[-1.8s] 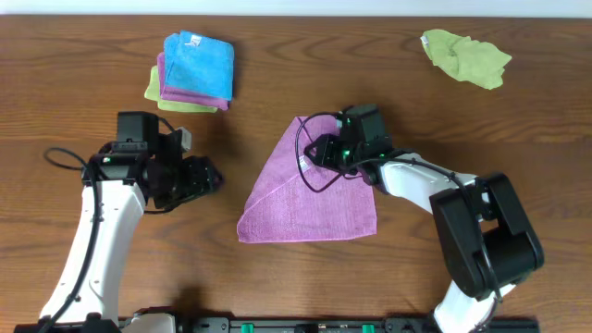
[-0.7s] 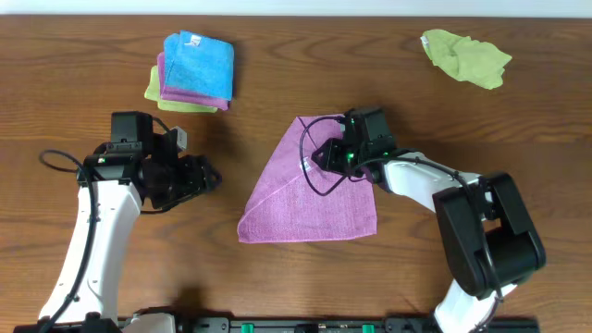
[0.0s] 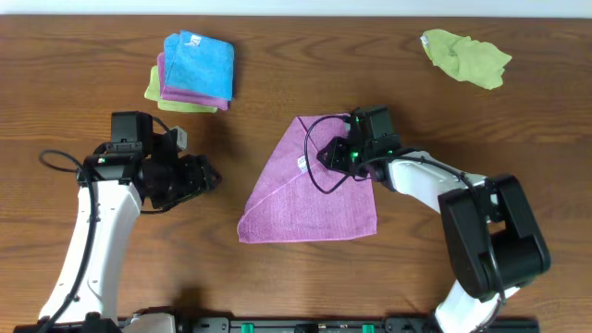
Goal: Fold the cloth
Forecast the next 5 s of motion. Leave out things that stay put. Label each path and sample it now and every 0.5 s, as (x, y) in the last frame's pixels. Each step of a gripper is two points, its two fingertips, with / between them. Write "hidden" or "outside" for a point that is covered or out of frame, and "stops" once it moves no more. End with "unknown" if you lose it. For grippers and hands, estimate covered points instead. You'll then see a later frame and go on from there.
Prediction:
purple cloth: (313, 188) (313, 188) (313, 188) (313, 188) (313, 188) (312, 186) (308, 183) (304, 180) stops
robot's left gripper: (196, 188)/(221, 178) (196, 185)/(221, 176) (196, 185)/(220, 176) (196, 185)/(220, 176) (197, 185)/(220, 176) (197, 185)/(220, 176) (198, 185)/(220, 176) (199, 187)/(221, 178) (199, 187)/(221, 178) (199, 194)/(220, 185) (209, 218)/(227, 208)
robot's right gripper: (318, 156)/(326, 158) (316, 158)/(323, 161) (314, 159)/(321, 162) (313, 158)/(319, 160) (312, 155)/(317, 157) (301, 136)/(301, 136) (270, 130)/(270, 130) (245, 119)/(245, 119) (224, 121)/(255, 121) (275, 127)/(311, 127) (338, 188)/(376, 185)

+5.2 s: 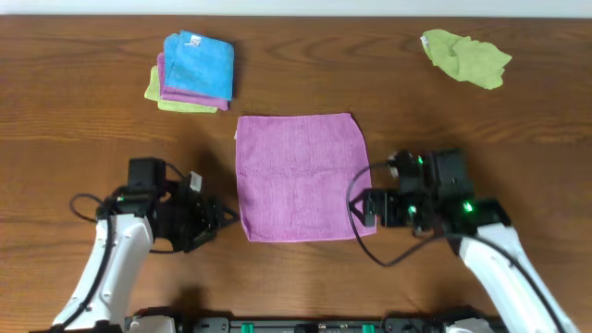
purple cloth: (303, 179) (303, 179) (303, 179) (303, 179) (303, 179) (303, 179) (303, 178) (302, 178) (304, 191) (304, 201) (304, 183)
robot's left gripper: (218, 230)/(238, 216) (223, 234)/(245, 212) (236, 223)/(258, 202) (248, 222)/(265, 205) (258, 217)/(258, 216) (259, 218)/(259, 218) (255, 215)/(255, 214) (255, 215)/(255, 214) (255, 237)/(256, 236) (252, 246)/(253, 246) (242, 202)/(243, 201)
robot's right gripper: (350, 205)/(386, 205) (348, 221)/(379, 229) (351, 219)/(380, 233) (353, 218)/(383, 232) (354, 218)/(384, 232) (348, 206)/(376, 219) (347, 207)/(367, 217) (354, 219)/(354, 219) (360, 232)/(360, 232) (364, 227)/(364, 227) (363, 194)/(363, 194)

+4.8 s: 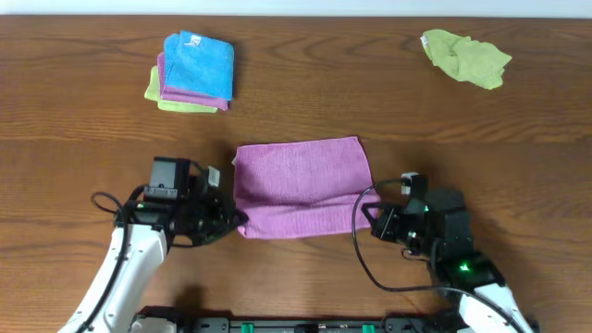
purple cloth: (304, 189) (302, 175) (301, 166) (299, 164) (297, 162) (301, 161) (307, 160) stops
robot's left gripper: (246, 216)/(247, 216) (239, 186)/(240, 186) (238, 164)/(239, 164) (238, 153)/(239, 153) (240, 151)/(240, 150) (233, 153)/(239, 149) (231, 158)/(242, 151) (225, 148)/(241, 139) (256, 142)/(259, 141) (260, 152)/(260, 152) (259, 153)/(260, 153)
robot's right gripper: (363, 206)/(363, 206) (360, 185)/(360, 185) (358, 155)/(358, 155) (355, 150)/(355, 150) (353, 145)/(353, 145) (355, 146)/(361, 147) (339, 146)/(373, 153) (348, 154)/(382, 165) (352, 162)/(382, 182) (352, 169)/(382, 191) (347, 167)/(375, 189)

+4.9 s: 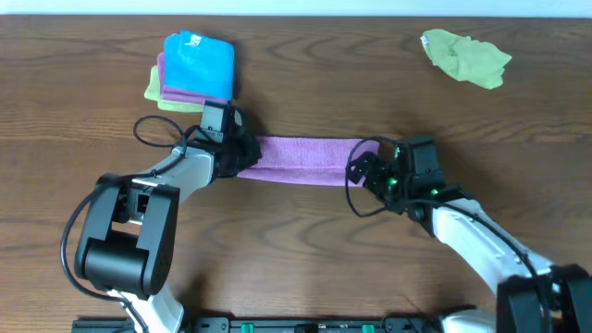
purple cloth: (309, 161) (308, 161) (306, 161) (299, 160) (291, 159) (283, 159) (275, 161) (271, 163) (269, 164) stops
robot's left gripper: (259, 153)/(260, 152) (259, 154)/(260, 154) (259, 155)/(260, 155) (259, 158)/(260, 157) (259, 159)/(260, 158) (258, 161)/(259, 161) (238, 158)/(238, 157) (208, 154)/(208, 154) stops
robot's right gripper: (348, 166)/(377, 189) (345, 156)/(368, 176) (352, 157)/(352, 157) (341, 149)/(341, 149) (319, 151)/(319, 151) (301, 139)/(301, 139) (276, 146)/(276, 146) (271, 154)/(271, 154) (261, 159)/(261, 159) (260, 163)/(260, 163) (251, 164)/(254, 163)

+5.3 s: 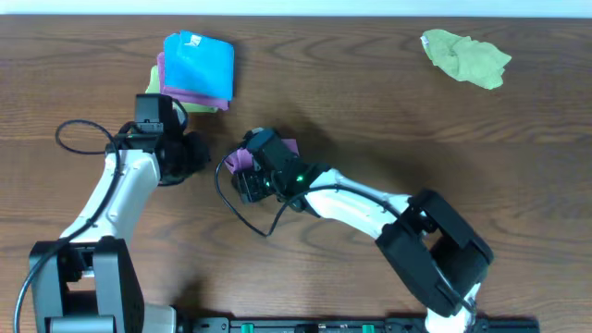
purple cloth: (265, 166) (265, 166) (265, 166) (265, 166) (266, 166) (267, 166) (267, 166) (269, 164) (259, 125) (247, 77) (219, 31)
robot's left gripper: (204, 159)/(205, 158) (189, 160)/(190, 159) (184, 157)/(193, 150) (198, 175)/(224, 152) (215, 188)/(236, 160) (231, 194)/(249, 166) (241, 187)/(261, 160) (248, 182)/(265, 156) (264, 166)/(265, 165) (254, 84)/(254, 83) (211, 29)/(211, 29)
robot's right gripper: (232, 183)/(256, 173) (216, 194)/(251, 177) (228, 179)/(267, 164) (304, 168)/(349, 160) (384, 231)/(428, 231) (403, 251)/(441, 251) (403, 251)/(441, 251) (403, 258)/(441, 260) stops

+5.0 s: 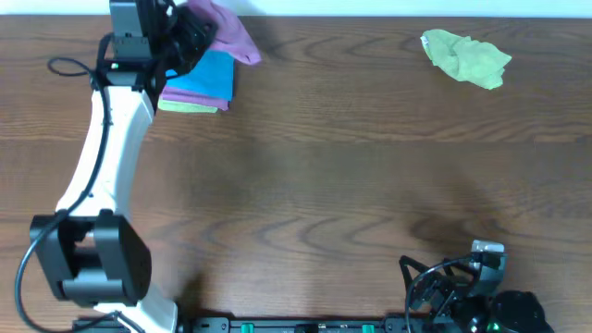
purple cloth: (219, 31) (212, 35) (206, 42) (199, 51) (201, 57) stops
robot's left gripper: (211, 29)/(211, 29) (211, 31)/(212, 30) (192, 48)/(193, 48) (184, 66)/(185, 65) (181, 75)/(189, 69) (165, 70)/(186, 55) (141, 66)/(172, 43) (120, 72)/(158, 52) (107, 88)/(151, 69) (111, 111)/(155, 91) (128, 121)/(173, 107)

